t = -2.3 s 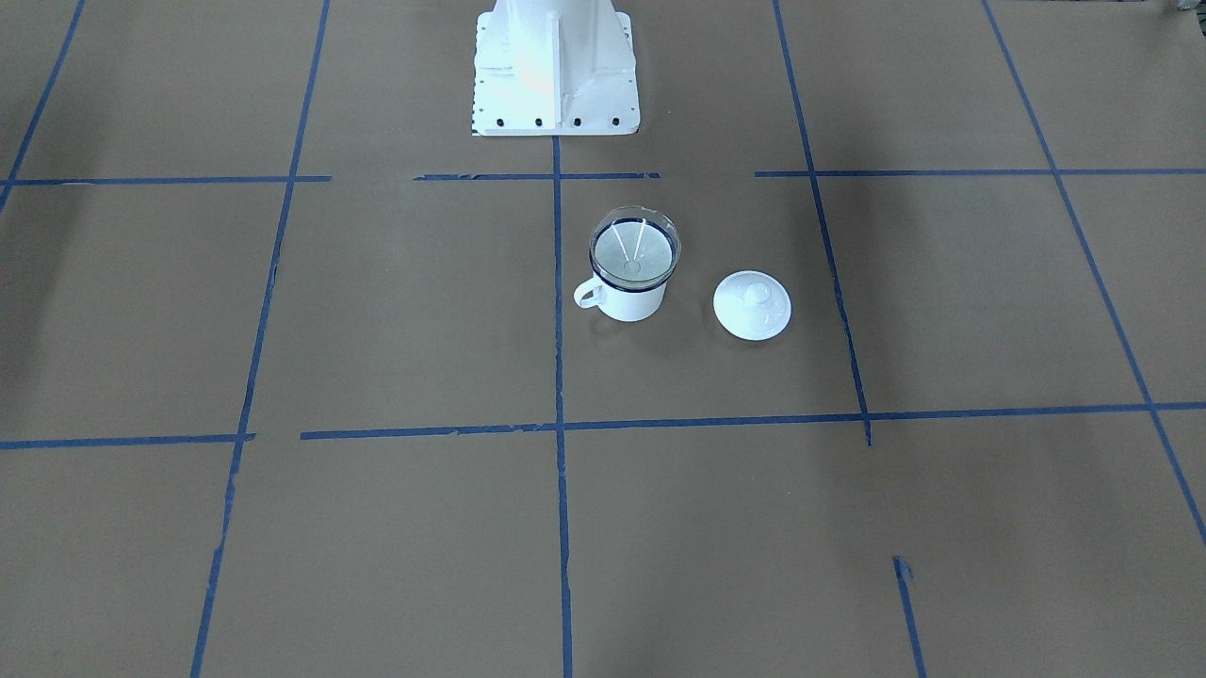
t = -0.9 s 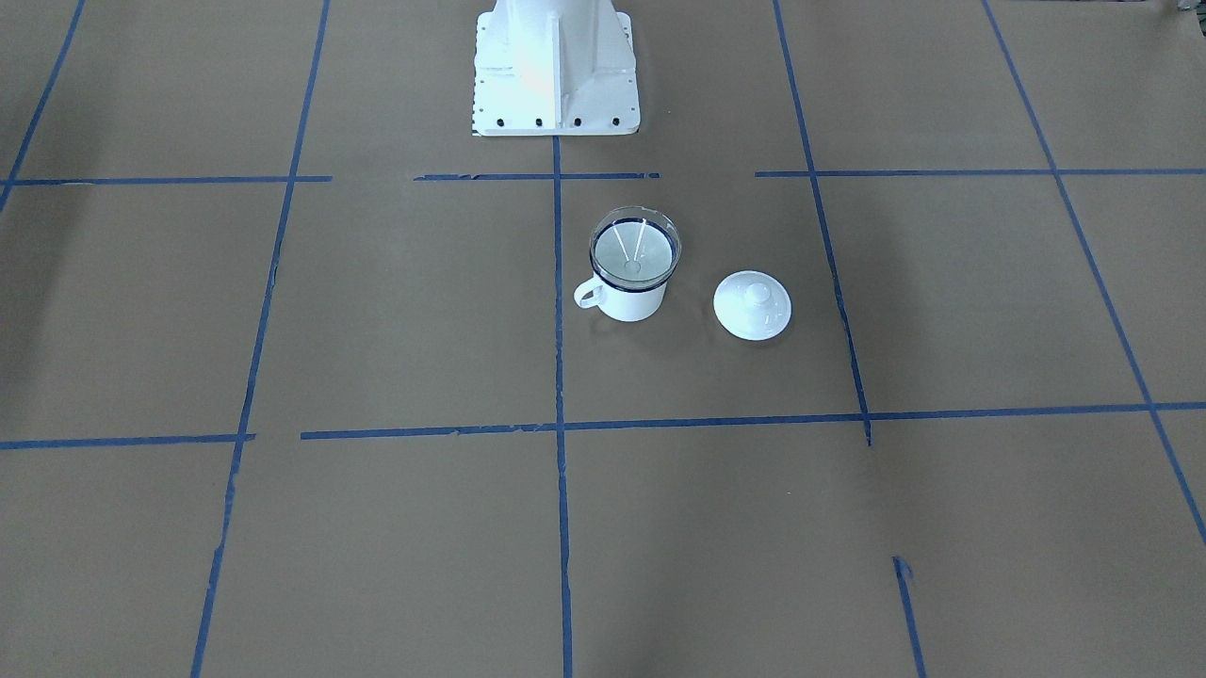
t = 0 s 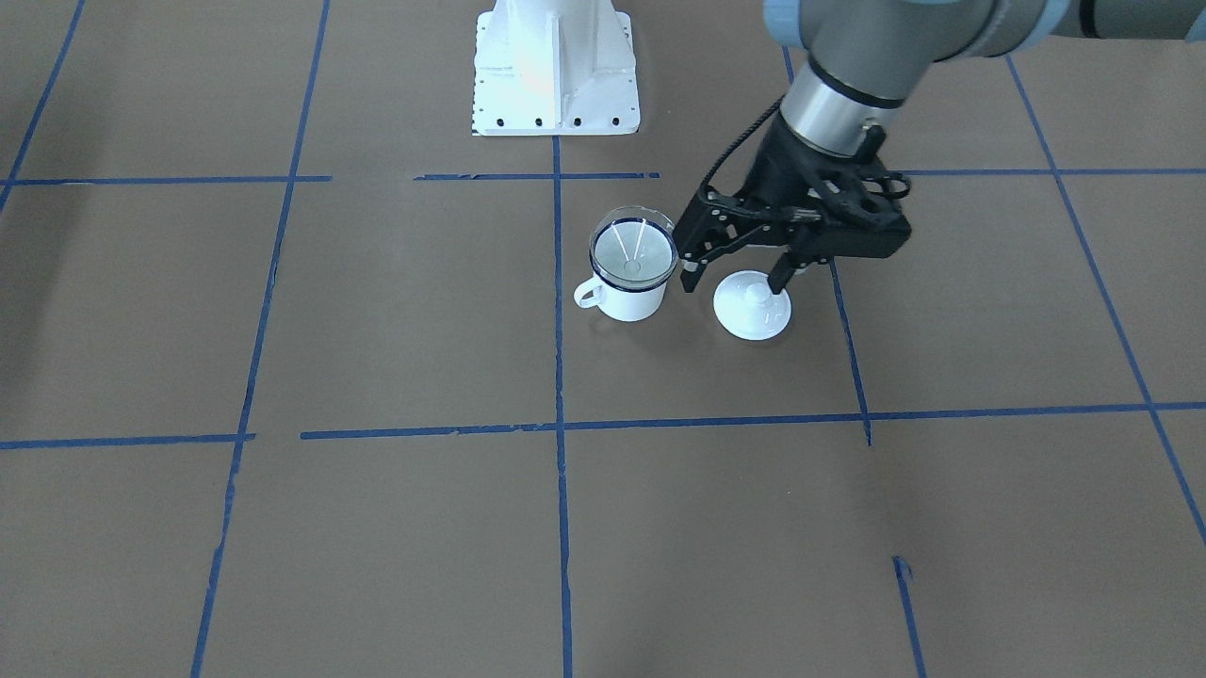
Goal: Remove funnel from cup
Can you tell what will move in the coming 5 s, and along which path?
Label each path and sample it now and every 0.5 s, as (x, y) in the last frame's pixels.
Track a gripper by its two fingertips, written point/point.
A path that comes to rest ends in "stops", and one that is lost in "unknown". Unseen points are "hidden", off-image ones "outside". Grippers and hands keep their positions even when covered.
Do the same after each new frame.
clear plastic funnel: (635, 252) (635, 252) (635, 252) (635, 252) (635, 252) (635, 252) (635, 254) (635, 245) (638, 211) (681, 309) (725, 407)
robot's left gripper: (778, 293)/(698, 290) (662, 257)/(588, 275) (638, 257)/(570, 275) (643, 264)/(584, 279) (629, 258)/(579, 269) (617, 261)/(582, 269) (601, 263)/(591, 265) (595, 257)/(593, 258) (590, 206)/(588, 207) (630, 258)/(627, 259) (737, 407)/(737, 408)

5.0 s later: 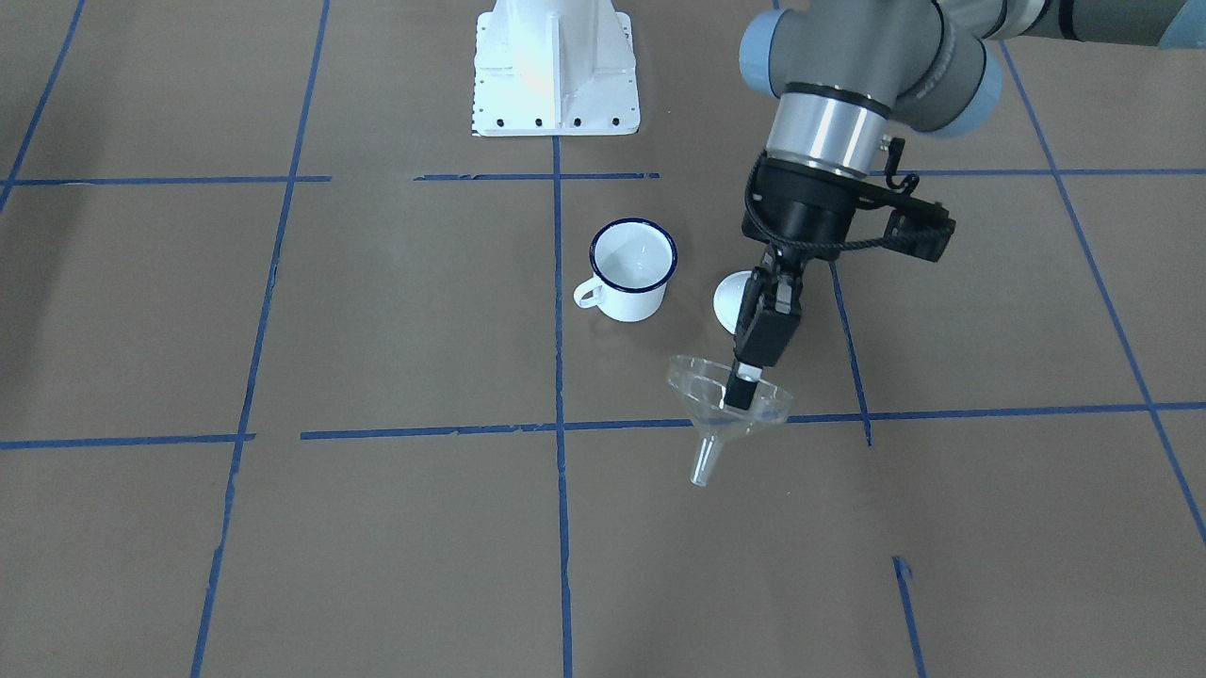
clear plastic funnel: (724, 405) (791, 517) (803, 535) stops
robot's left gripper: (735, 403)/(735, 404) (820, 535)/(821, 536) (826, 542)/(827, 544) (822, 537)/(827, 546) (799, 490)/(800, 522) (804, 376)/(759, 404) (808, 307)/(734, 314) (818, 293)/(748, 300) (799, 296)/(734, 301) (805, 298)/(743, 301) (785, 297)/(733, 299)

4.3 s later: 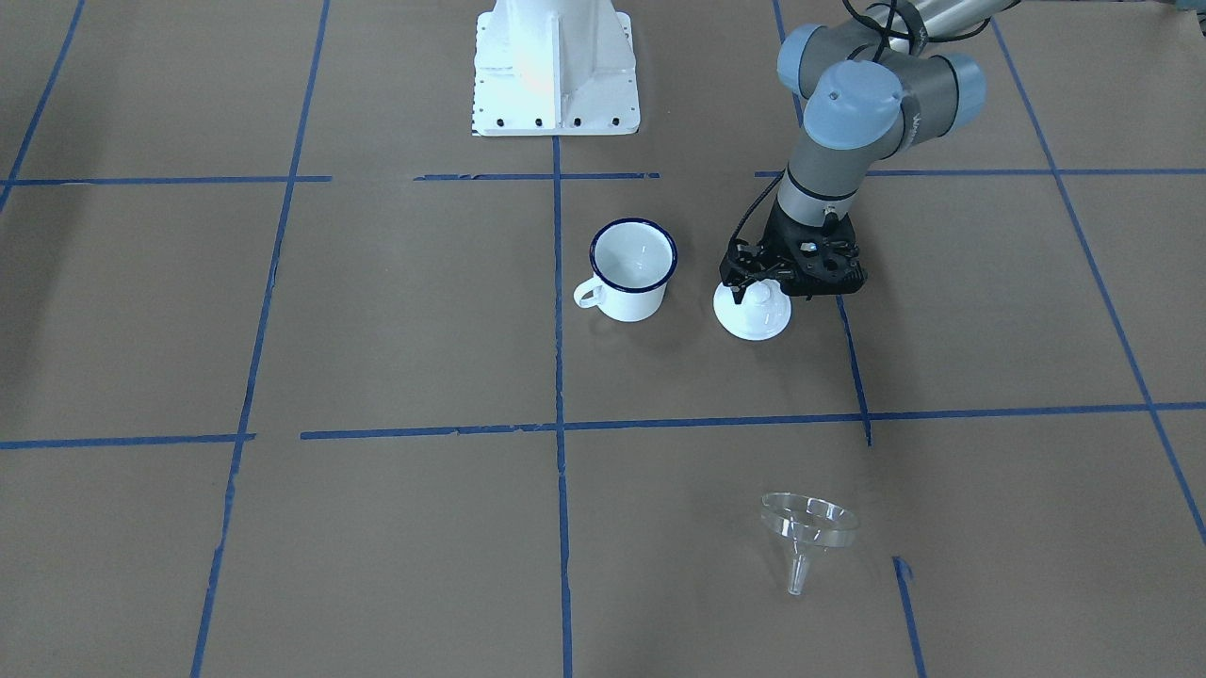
white round lid with knob: (752, 305) (752, 305) (752, 305) (752, 305) (752, 305) (752, 305) (751, 305) (749, 305) (748, 295) (738, 280) (688, 266)
robot's left gripper: (804, 298)/(740, 301) (798, 298)/(740, 300) (776, 297)/(727, 298) (776, 292)/(731, 294) (776, 291)/(733, 294) (779, 294)/(736, 296) (779, 297)/(740, 299) (772, 298)/(743, 300) (771, 297)/(747, 298) (760, 262)/(734, 264) (686, 233)/(659, 238)

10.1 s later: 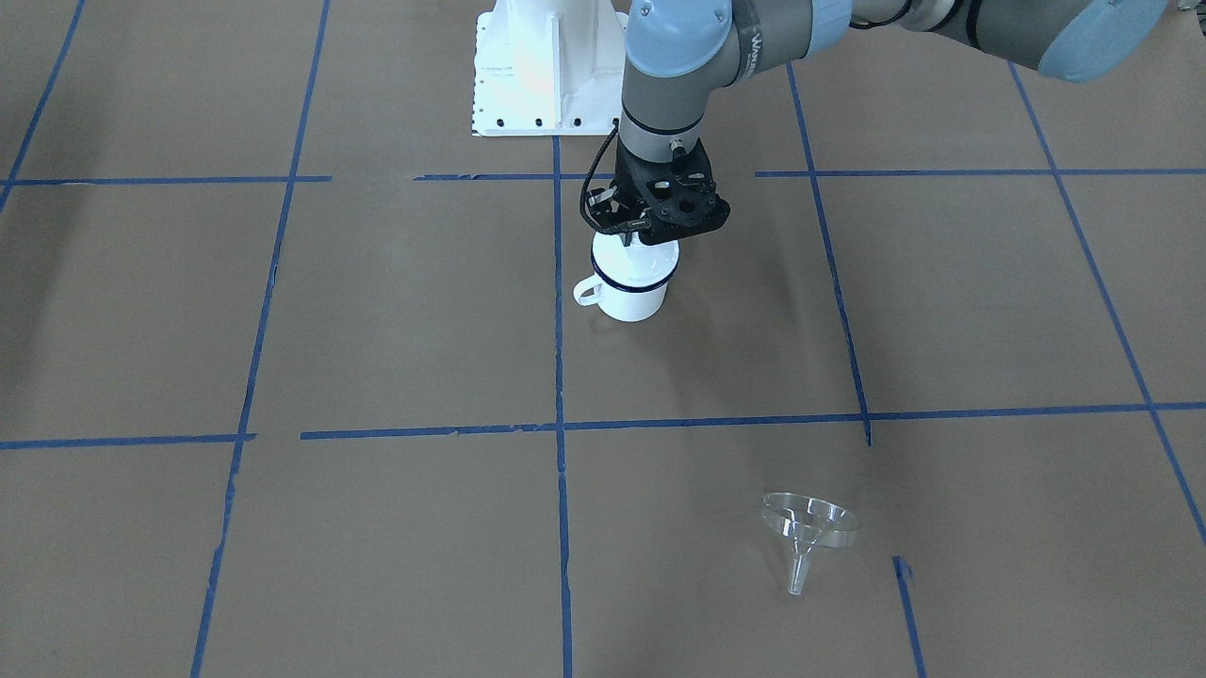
robot's left gripper: (654, 237)/(629, 243) (652, 239)/(627, 245) (653, 240)/(629, 246) (675, 224)/(610, 235) (816, 245)/(739, 244) (1164, 281)/(1071, 272) outside outside stops

